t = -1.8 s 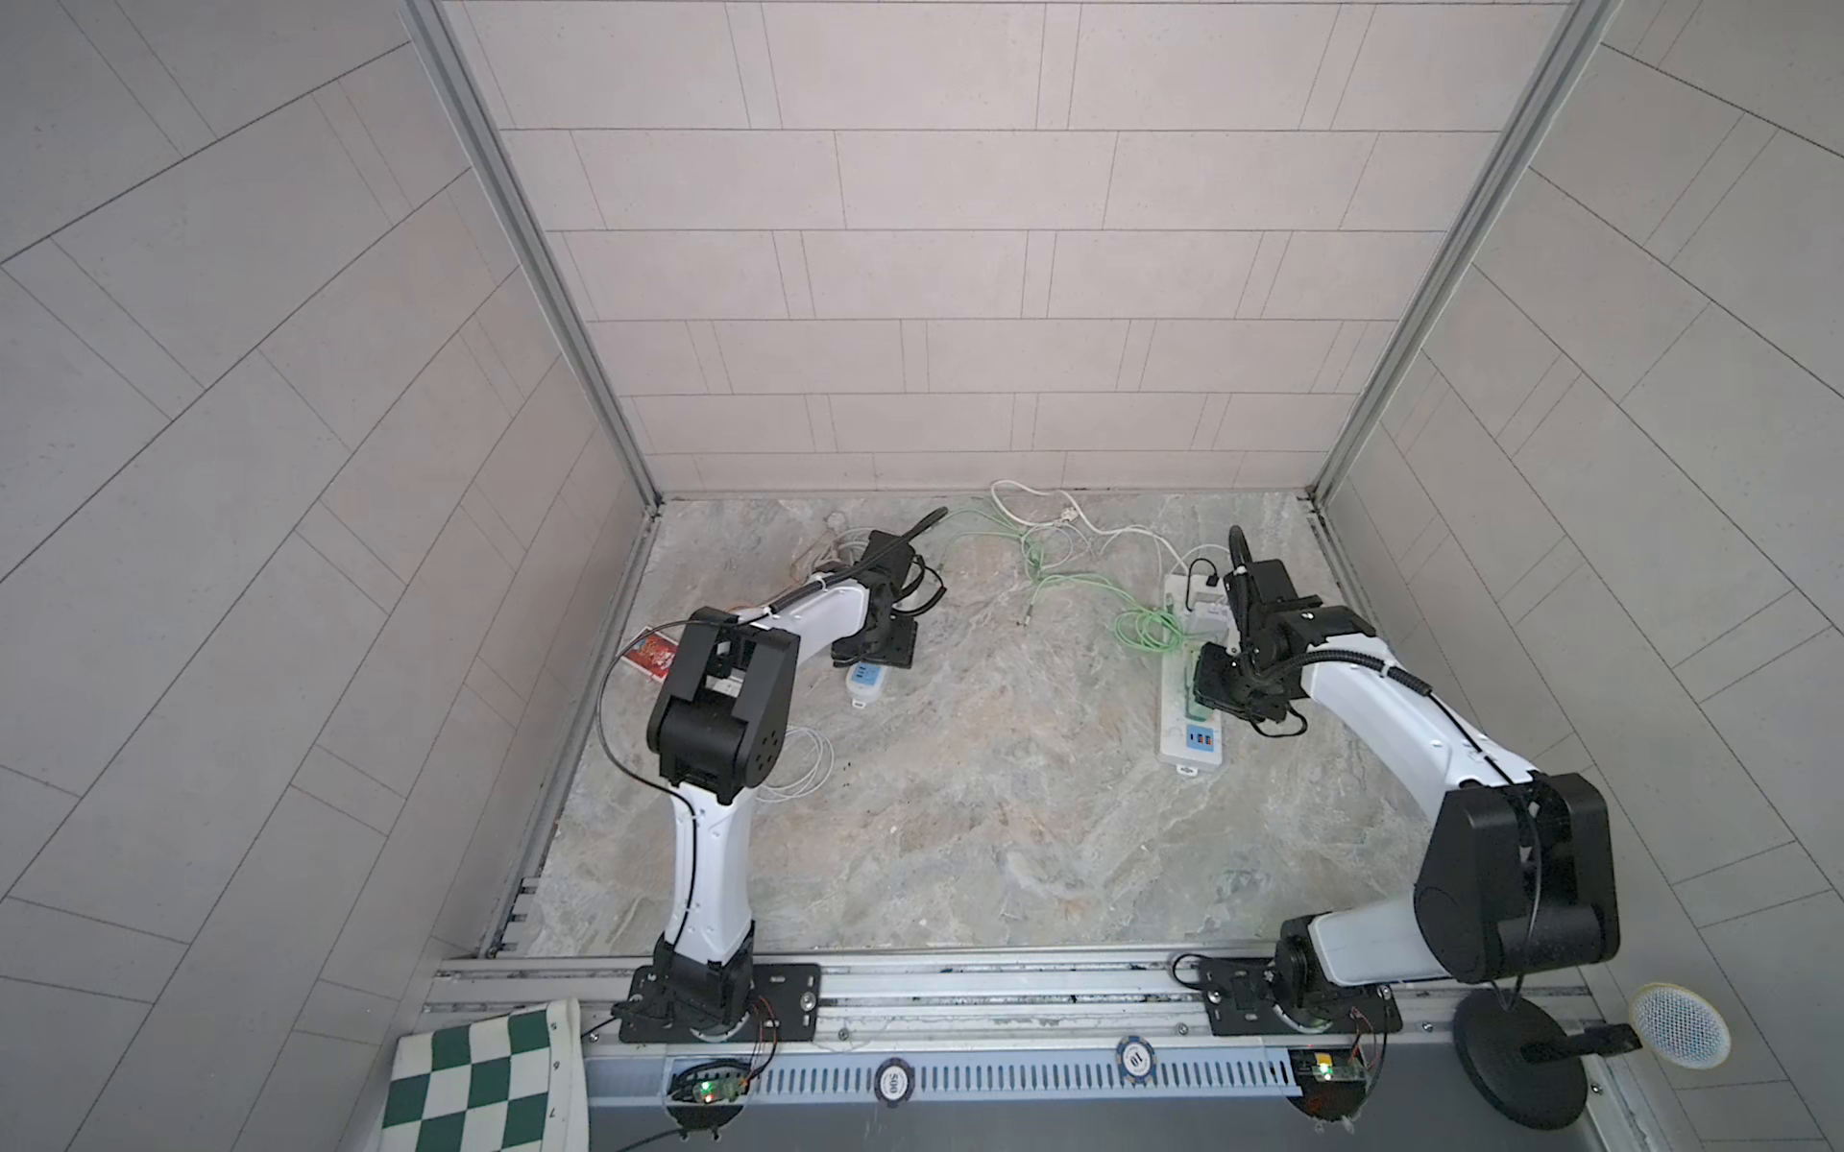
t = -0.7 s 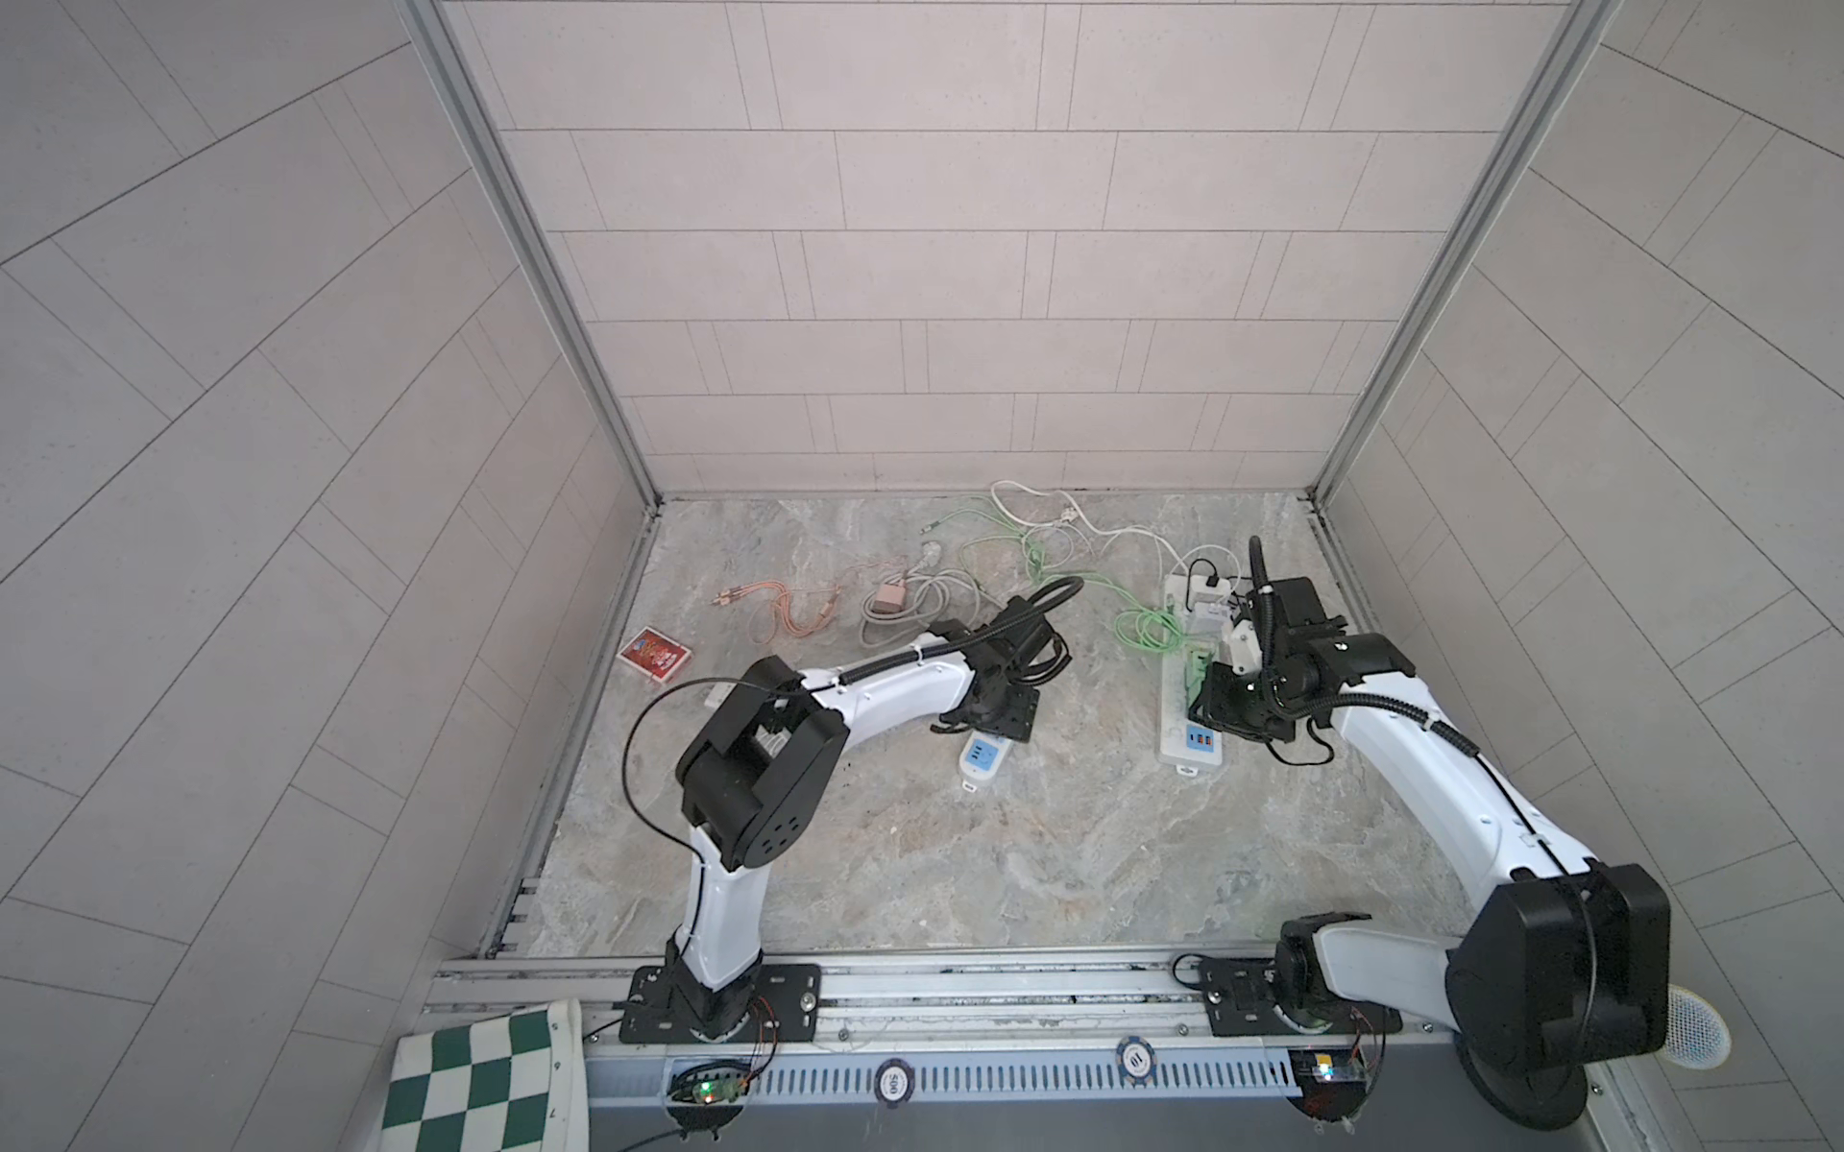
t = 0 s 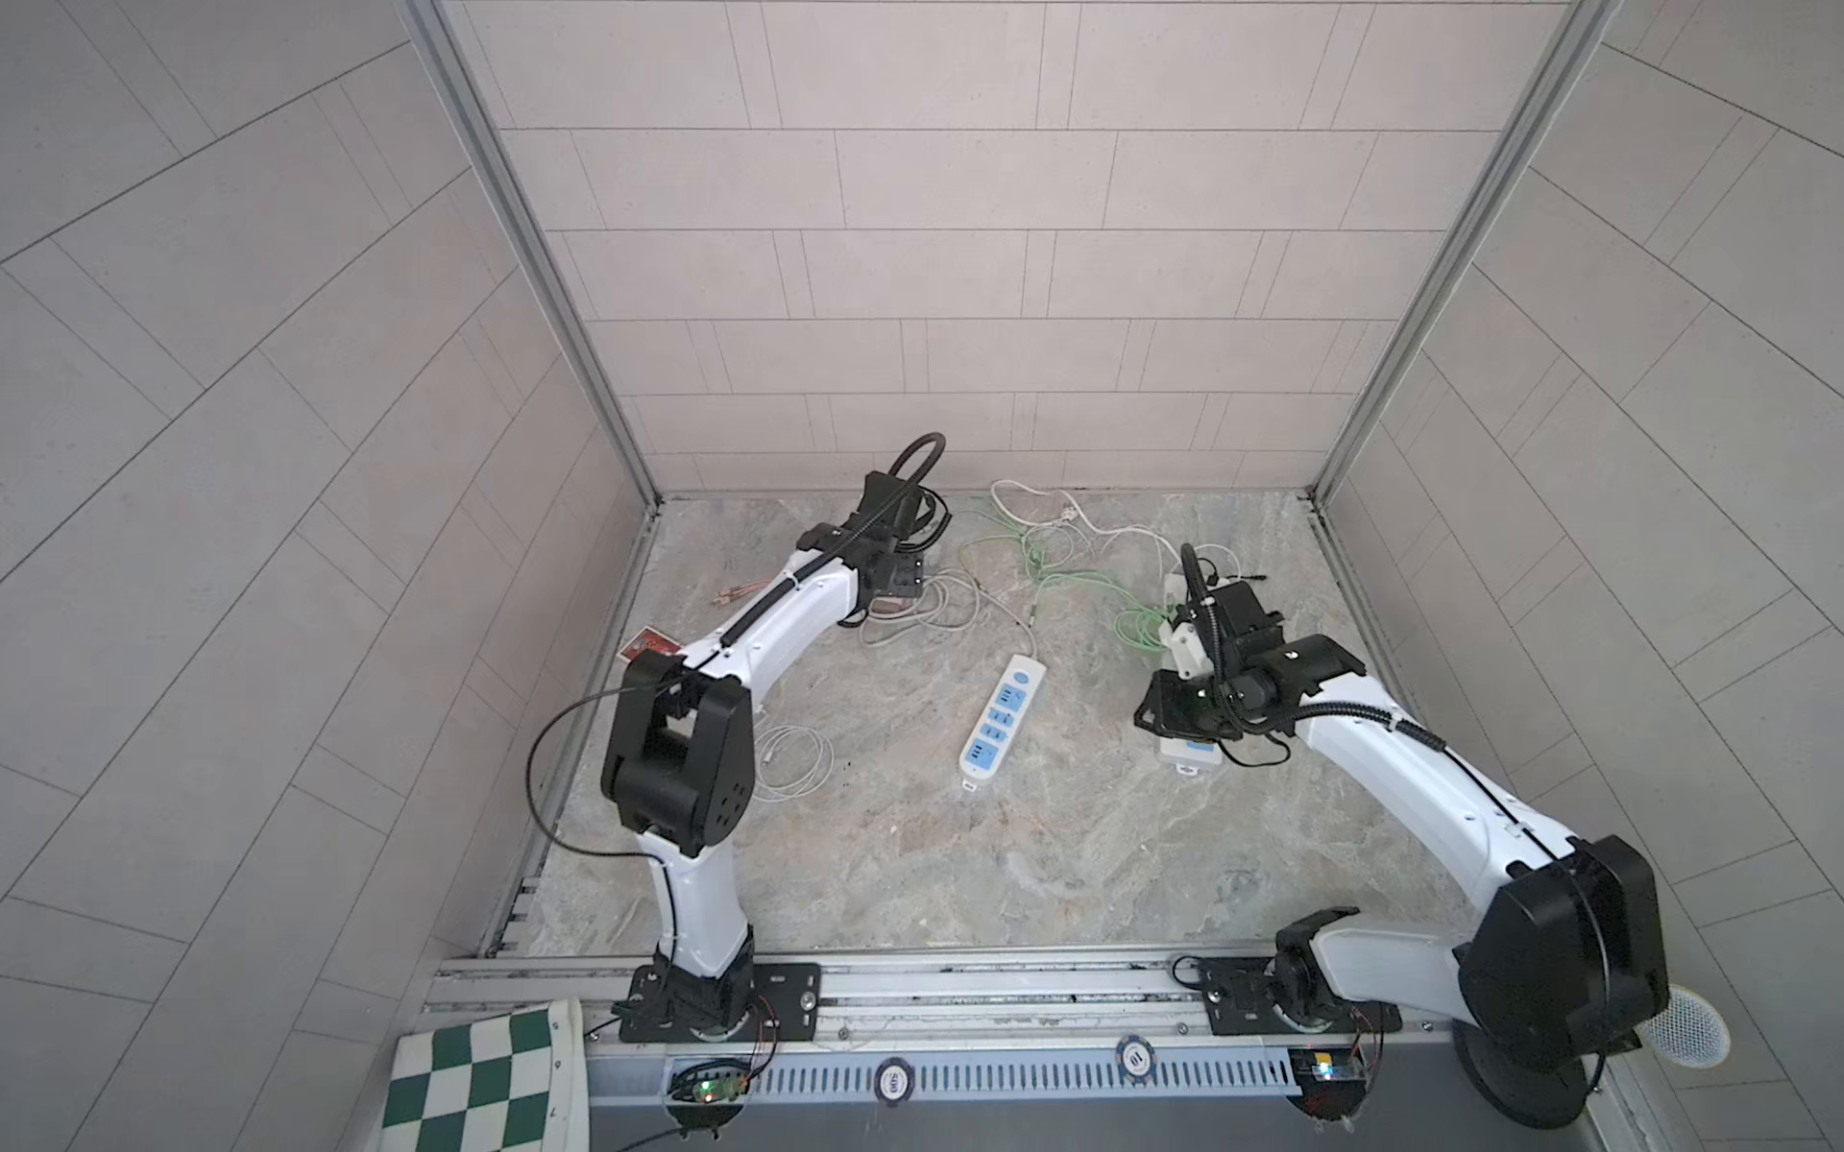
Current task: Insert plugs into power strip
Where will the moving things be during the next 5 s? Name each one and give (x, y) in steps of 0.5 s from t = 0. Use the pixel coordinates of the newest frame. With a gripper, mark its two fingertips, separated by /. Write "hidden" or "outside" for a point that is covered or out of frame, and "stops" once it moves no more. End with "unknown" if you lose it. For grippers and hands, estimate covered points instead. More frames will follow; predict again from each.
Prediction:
pink plug with orange cable: (890, 602) hidden hidden hidden hidden (897, 598) (949, 616) (968, 626) (975, 634) hidden hidden
left gripper: (882, 596)/(913, 599) (882, 602)/(915, 603) (882, 605)/(916, 605) (880, 603)/(913, 603) (874, 595)/(904, 595) (889, 593)/(918, 598) (936, 610)/(964, 628) (953, 617)/(987, 652) (963, 623)/(998, 666) (971, 631)/(1000, 672) (969, 636)/(1002, 681)
right gripper: (1135, 711)/(1144, 729) (1126, 710)/(1135, 727) (1121, 708)/(1129, 726) (1121, 710)/(1129, 727) (1118, 704)/(1127, 721) (1092, 680)/(1101, 696) (1044, 648)/(1053, 663) (1000, 636)/(1008, 650) (974, 635)/(982, 652) (974, 646)/(982, 663) (971, 655)/(980, 672)

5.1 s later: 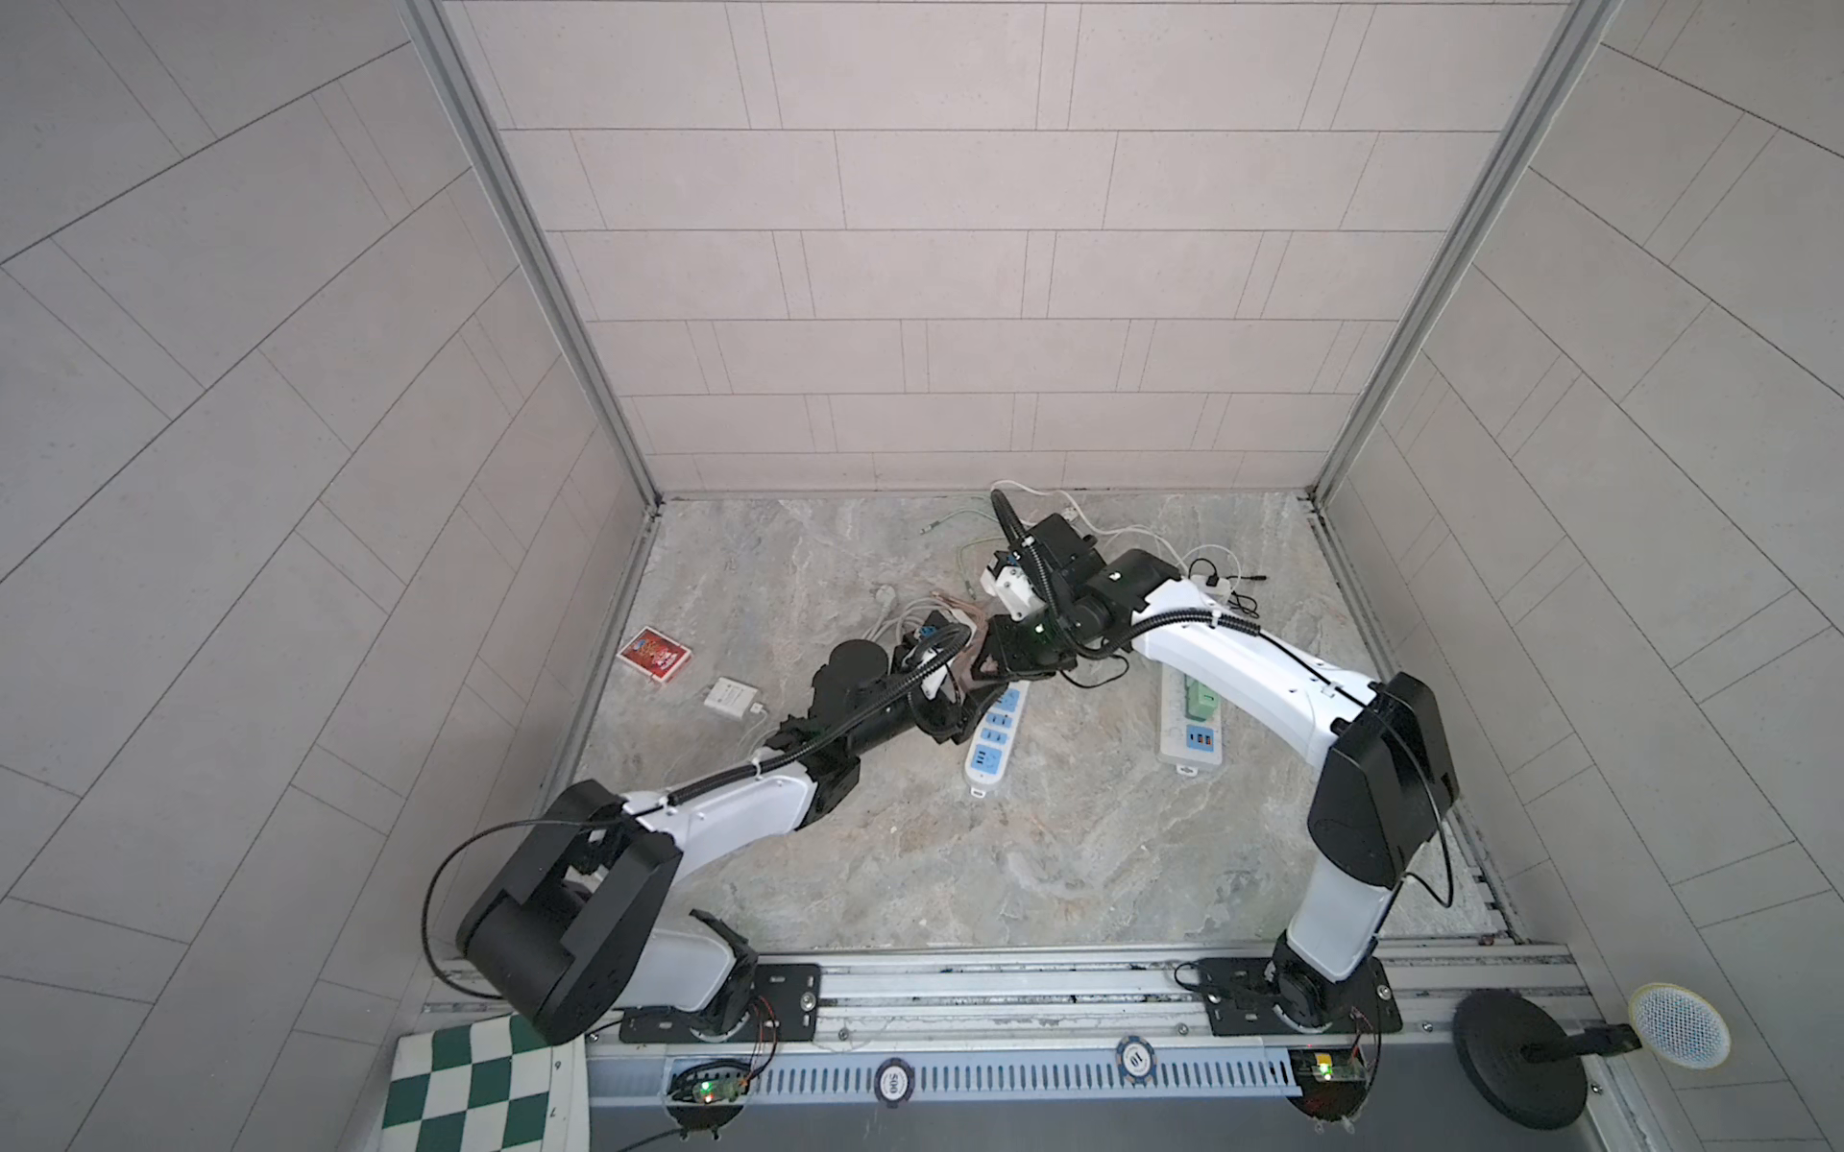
white power strip with blue sockets: (1000, 720) (1000, 720) (1000, 720) (1000, 720) (1000, 720) (1000, 726) (1008, 732) (1008, 732) (1026, 737) (1043, 743) (1043, 743)
pink plug with orange cable: hidden (1044, 665) (1037, 670) (1008, 688) hidden hidden hidden hidden hidden hidden hidden
left gripper: (968, 636)/(1003, 683) (916, 668)/(944, 671) (893, 684)/(919, 683) (884, 690)/(910, 687) (868, 680)/(892, 674) (862, 677)/(885, 671) (873, 685)/(896, 680) (899, 711)/(928, 714) (926, 723)/(955, 734) (954, 734)/(982, 755) (948, 734)/(977, 752)
right gripper: (971, 657)/(980, 674) (1034, 650)/(1056, 658) (1025, 658)/(1049, 663) (994, 678)/(1020, 684) (984, 680)/(1010, 688) (980, 691)/(1006, 700) (988, 694)/(1014, 703) (988, 694)/(1014, 703) (1004, 698)/(1030, 707) (1020, 703)/(1046, 711) (1020, 706)/(1046, 711)

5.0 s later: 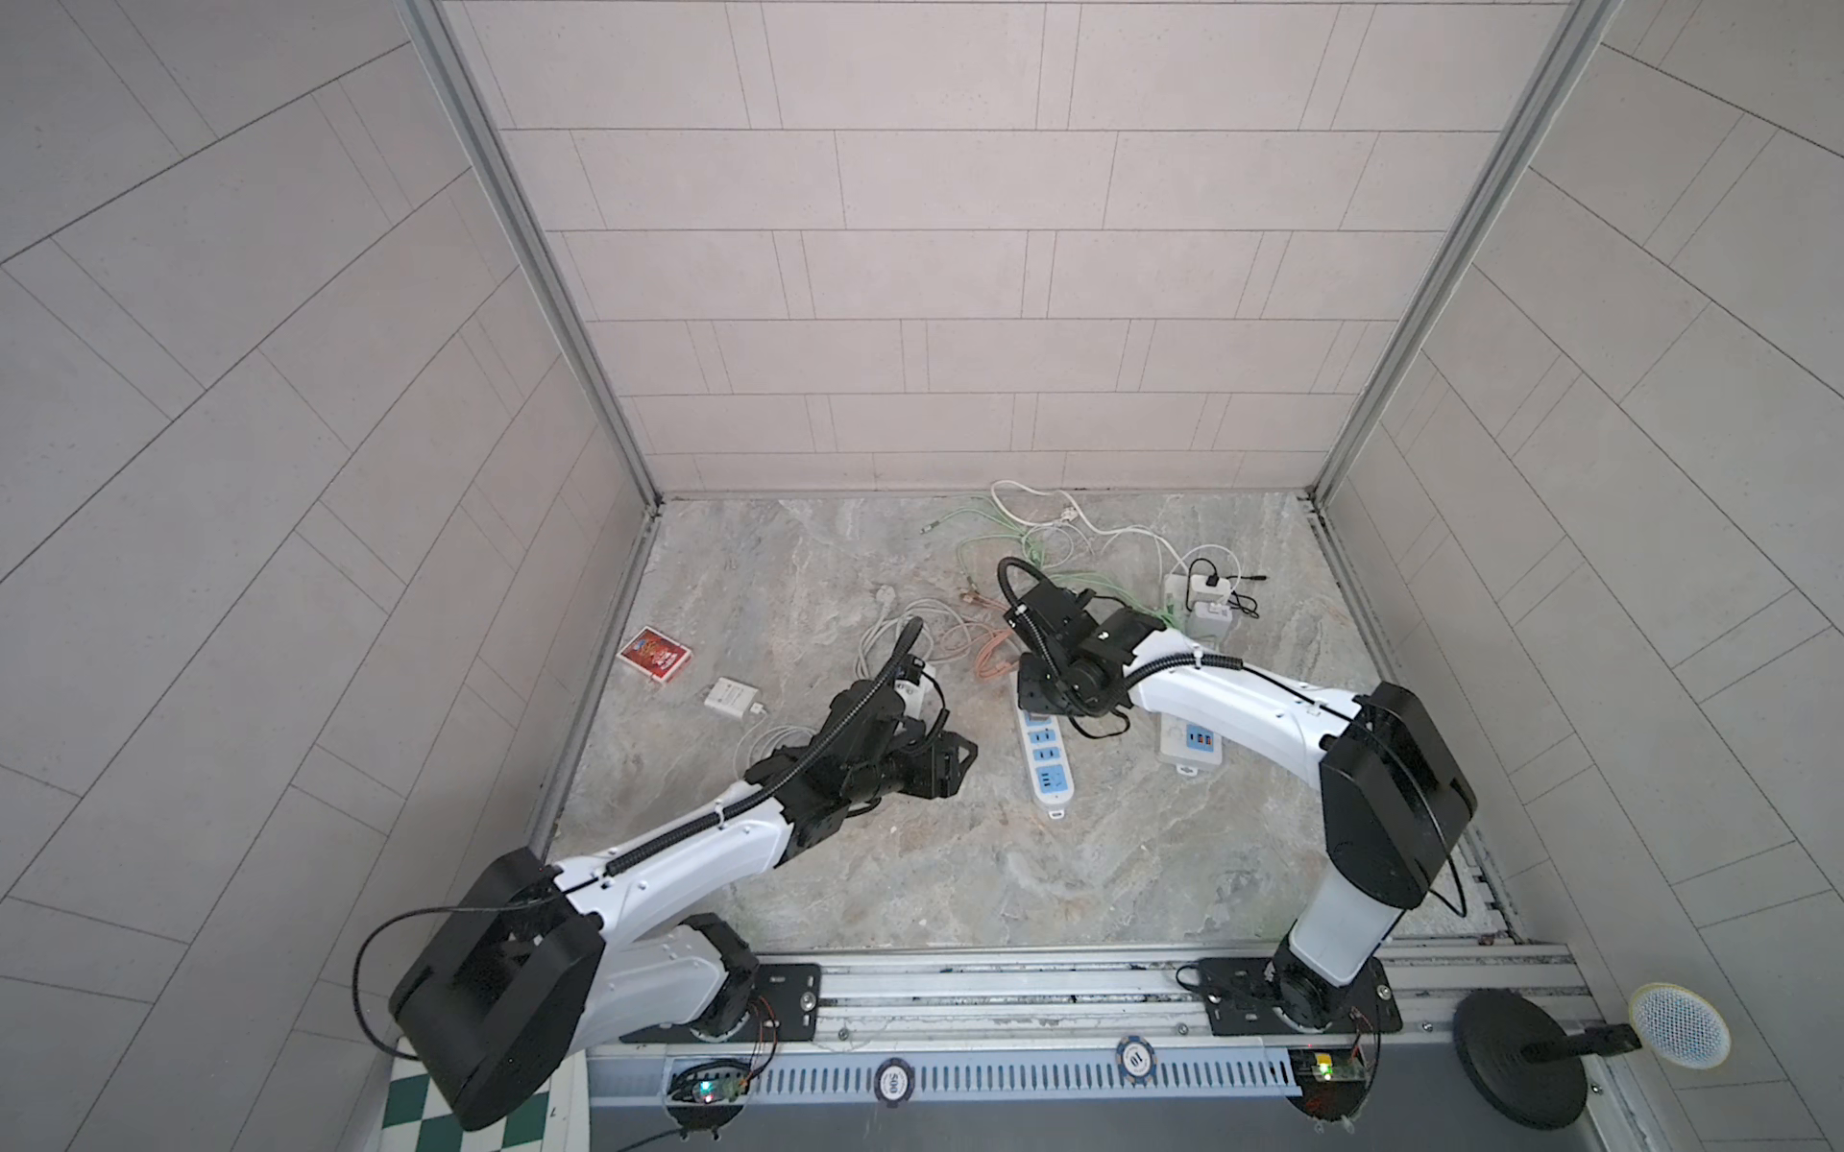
left gripper: (948, 734)/(977, 752) (945, 732)/(974, 749) (938, 728)/(967, 742) (931, 726)/(959, 737) (837, 697)/(863, 694) (770, 717)/(805, 708) (744, 698)/(781, 687) (738, 689)/(780, 673) (776, 711)/(815, 695) (836, 723)/(870, 715) (862, 692)/(894, 688)
right gripper: (1020, 706)/(1046, 711) (1017, 706)/(1043, 711) (1016, 707)/(1042, 716) (1011, 714)/(1037, 723) (1009, 717)/(1037, 723) (1022, 713)/(1049, 721) (1040, 709)/(1066, 718) (1054, 704)/(1071, 717) (1074, 703)/(1085, 721) (1085, 706)/(1094, 723) (1092, 710)/(1101, 727)

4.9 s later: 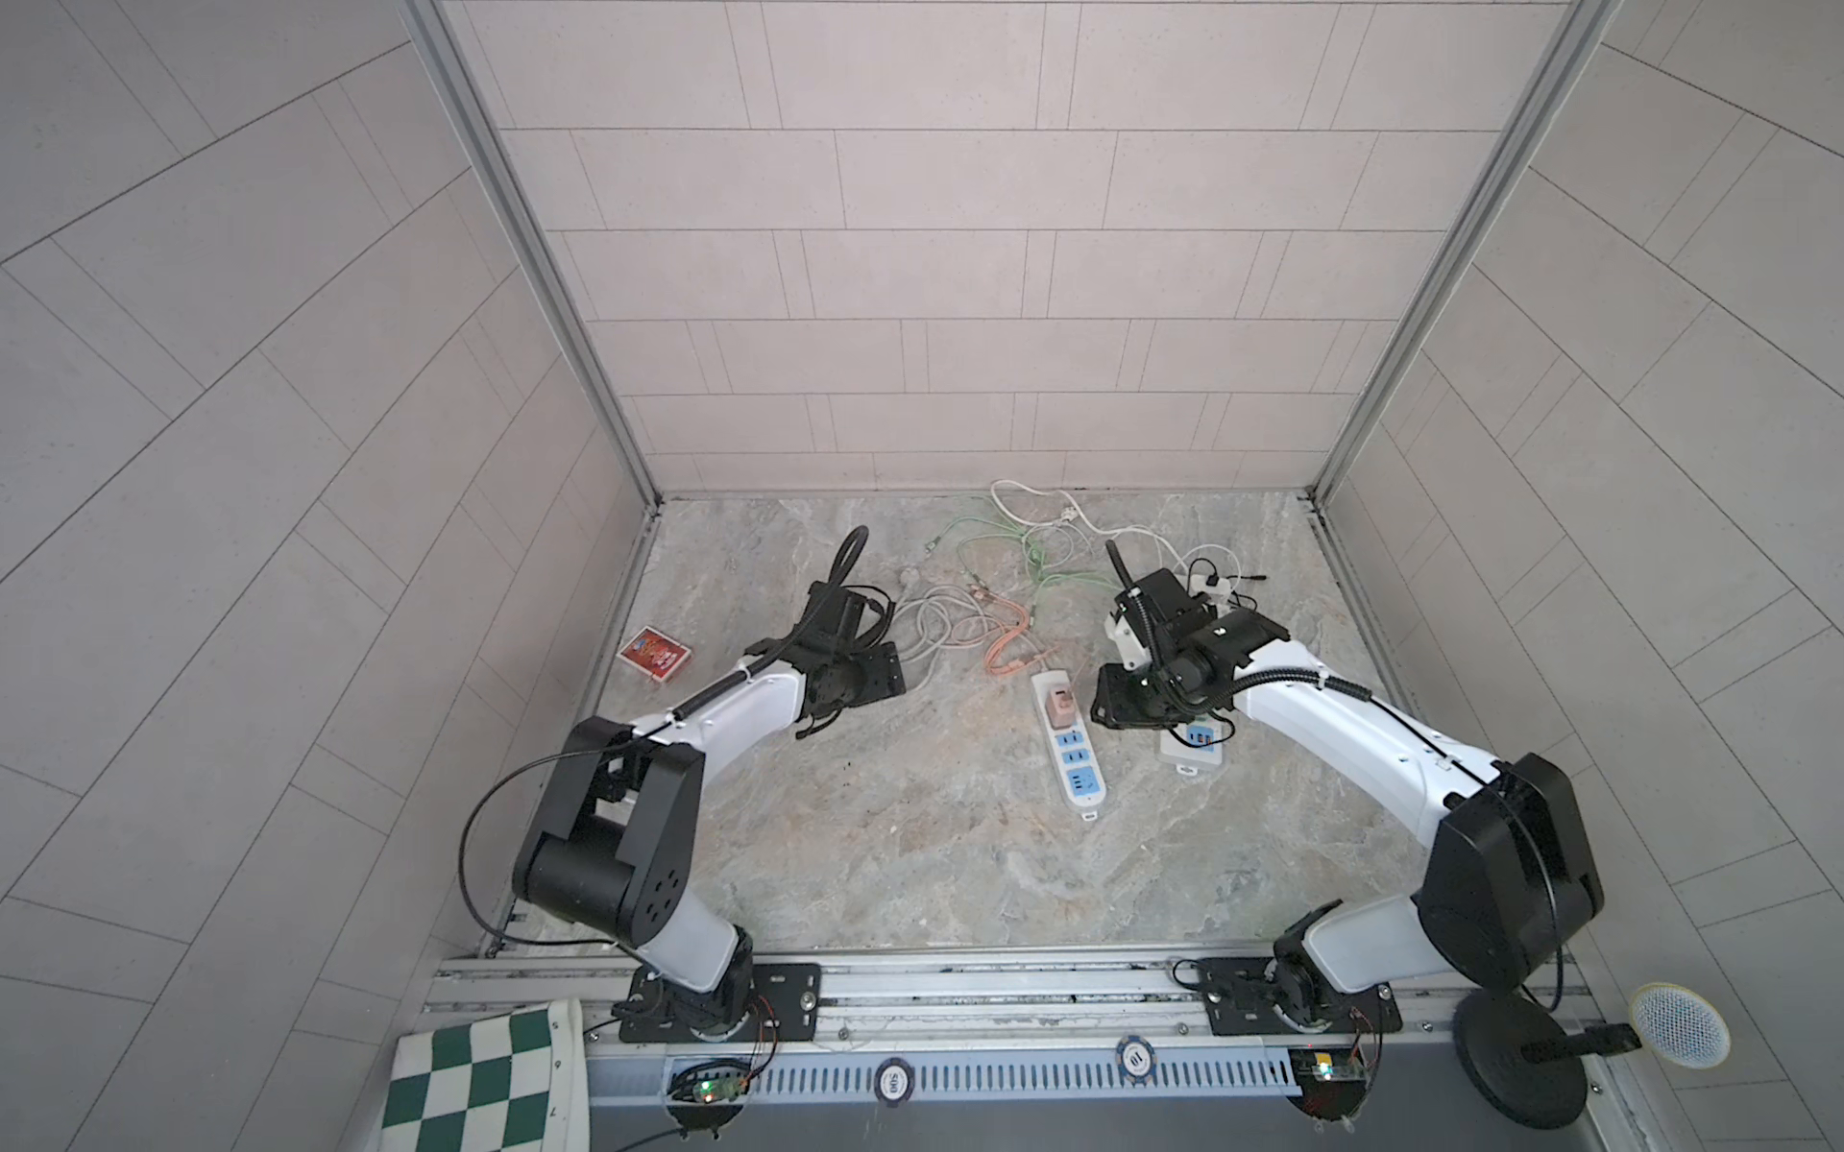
white plug with white cable: hidden hidden hidden (758, 691) (759, 691) (766, 698) (795, 685) hidden (966, 701) stops
left gripper: (870, 691)/(902, 685) (827, 695)/(863, 696) (785, 692)/(823, 695) (757, 685)/(798, 688) (747, 683)/(789, 689) (750, 693)/(790, 696) (803, 681)/(834, 680) (903, 678)/(934, 676) (955, 695)/(984, 711) (962, 701)/(989, 721) (967, 706)/(993, 731)
right gripper: (1092, 708)/(1101, 726) (1094, 715)/(1105, 732) (1102, 715)/(1112, 733) (1110, 713)/(1118, 730) (1116, 711)/(1124, 729) (1128, 706)/(1139, 723) (1131, 699)/(1142, 715) (1104, 694)/(1112, 708) (1048, 693)/(1055, 708) (1003, 690)/(1011, 704) (978, 695)/(989, 711)

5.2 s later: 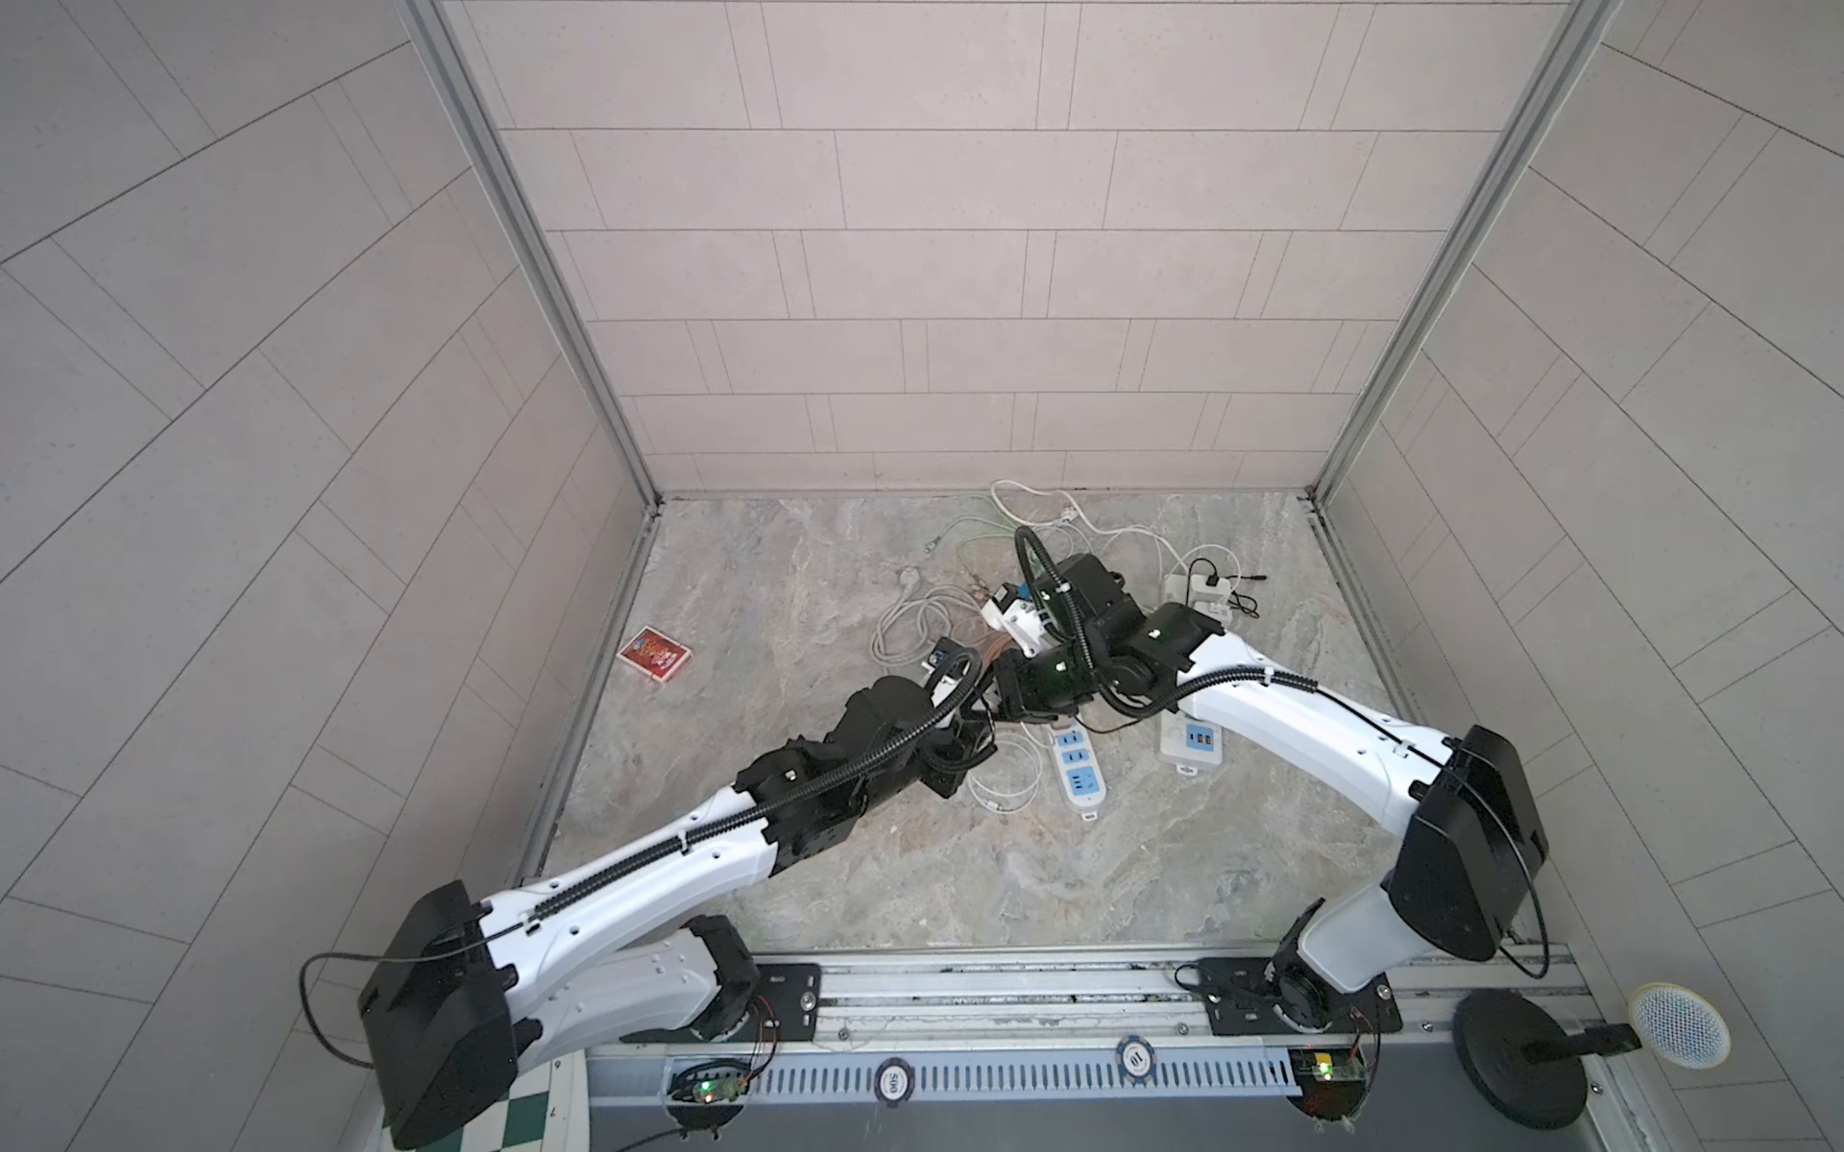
white plug with white cable: (977, 714) (985, 726) (1135, 720) (1222, 723) (1263, 674) (1211, 705) (1129, 729) (1109, 746) (1090, 763) stops
left gripper: (968, 708)/(994, 734) (965, 711)/(997, 746) (962, 714)/(994, 740) (971, 723)/(1003, 746) (1008, 721)/(1037, 744) (1010, 726)/(1038, 751) (977, 729)/(1006, 762) (962, 732)/(993, 768) (948, 734)/(979, 774) stops
right gripper: (974, 700)/(985, 717) (977, 717)/(991, 734) (1129, 700)/(1147, 717) (1219, 703)/(1233, 726) (1254, 663)/(1271, 680) (1203, 694)/(1217, 713) (1122, 718)/(1137, 747) (1102, 734)/(1119, 765) (1082, 751)/(1101, 783) stops

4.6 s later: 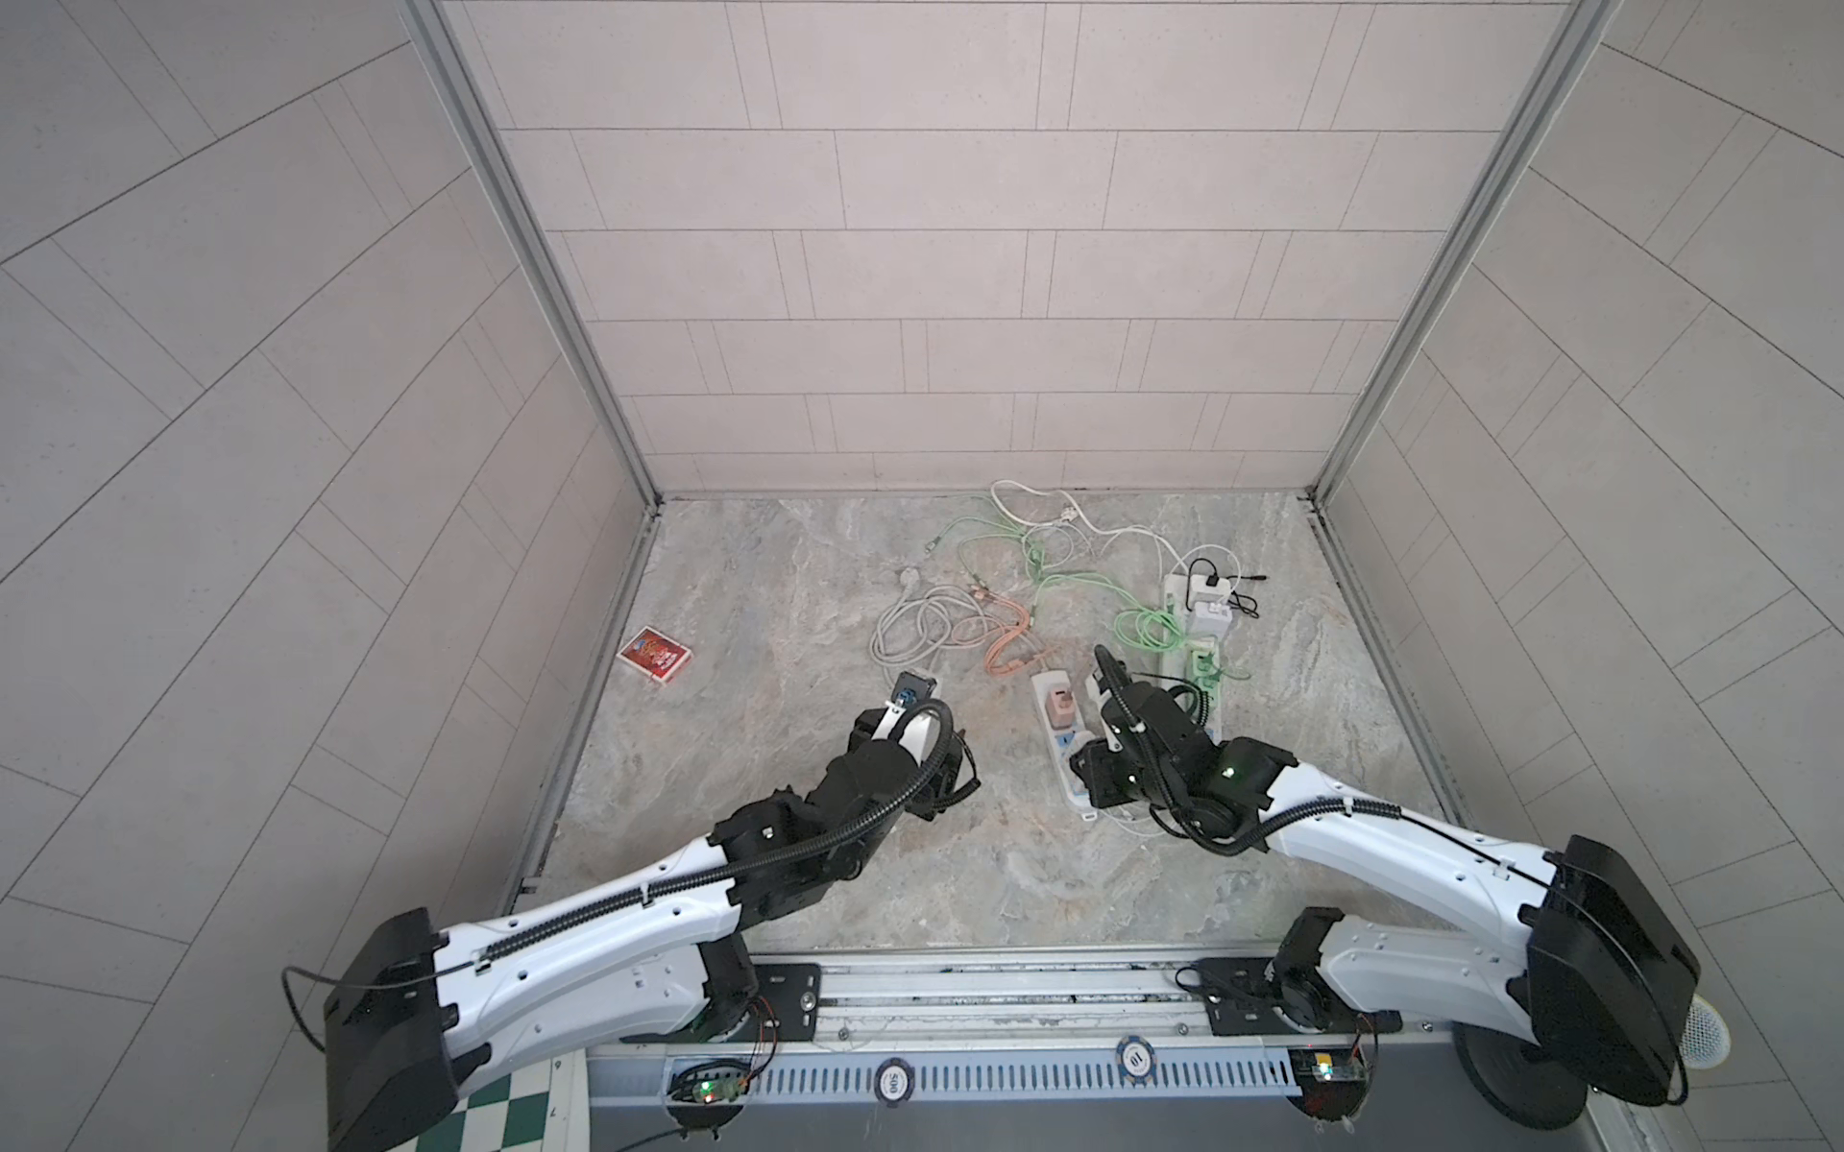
left gripper: (945, 734)/(977, 775) (945, 736)/(977, 777) (945, 737)/(977, 780) (943, 739)/(975, 784) (941, 742)/(972, 788) (939, 743)/(971, 791) (937, 747)/(968, 796) (933, 754)/(964, 803) (937, 757)/(968, 799) (969, 768)/(996, 796) (1024, 779)/(1047, 811)
right gripper: (1069, 757)/(1092, 789) (1073, 759)/(1095, 790) (1077, 760)/(1097, 792) (1073, 765)/(1096, 794) (1067, 775)/(1096, 795) (1064, 780)/(1098, 793) (1060, 783)/(1095, 793) (1060, 788)/(1095, 797) (1090, 786)/(1119, 800) (1171, 780)/(1186, 805) (1178, 792)/(1191, 817)

